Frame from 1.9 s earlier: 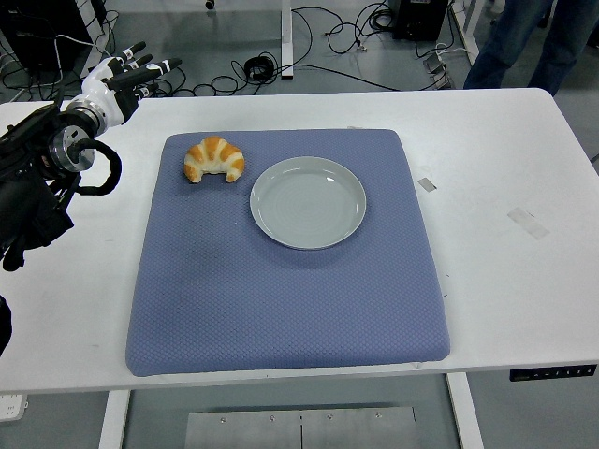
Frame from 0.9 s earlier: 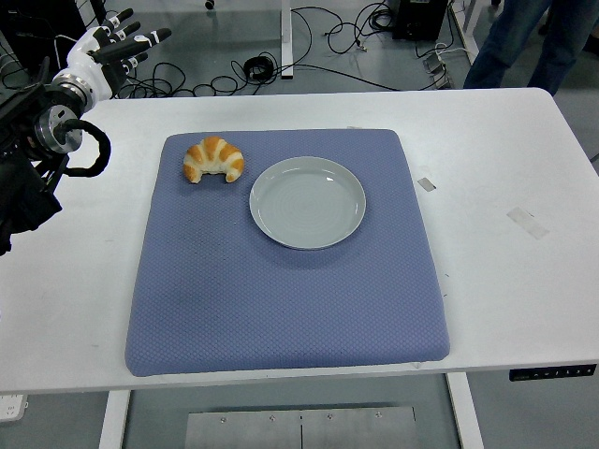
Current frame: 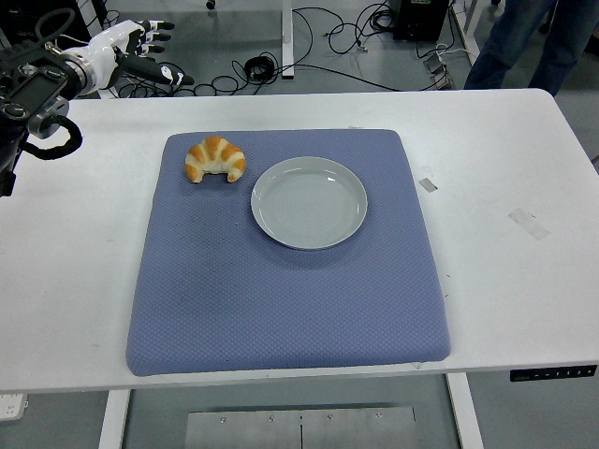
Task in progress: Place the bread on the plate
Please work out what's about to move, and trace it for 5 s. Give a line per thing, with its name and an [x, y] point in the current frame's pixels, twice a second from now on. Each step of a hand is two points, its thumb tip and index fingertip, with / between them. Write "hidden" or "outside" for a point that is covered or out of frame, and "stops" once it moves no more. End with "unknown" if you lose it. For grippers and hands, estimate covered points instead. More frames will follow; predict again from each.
croissant bread: [214, 159] [214, 159] [214, 159] [214, 159] [214, 159] [215, 161] [213, 148] [226, 129] [267, 142] [296, 171] [299, 184]
white and black robot hand: [192, 81]/[173, 25] [192, 114]/[193, 51] [205, 150]/[227, 91] [199, 167]/[225, 110] [201, 174]/[226, 117] [208, 175]/[228, 129] [211, 155]/[223, 126] [225, 136]/[235, 107] [266, 147]/[279, 119] [295, 177]/[311, 150] [299, 191]/[313, 164]

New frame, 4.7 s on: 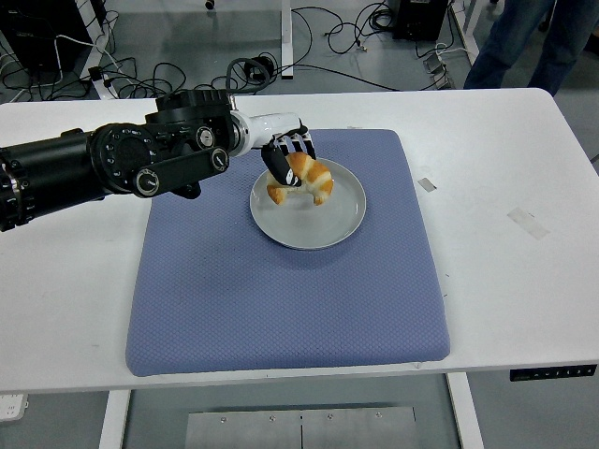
croissant bread: [299, 178] [299, 188] [301, 190] [305, 190] stops
white and black robot hand: [299, 184]/[314, 157] [299, 194]/[313, 167] [300, 195]/[314, 168] [304, 195]/[318, 168] [305, 195]/[320, 167] [305, 191]/[322, 139] [302, 155]/[313, 82] [291, 108]/[281, 37] [246, 91]/[220, 45] [213, 74]/[177, 48] [210, 66]/[174, 47]

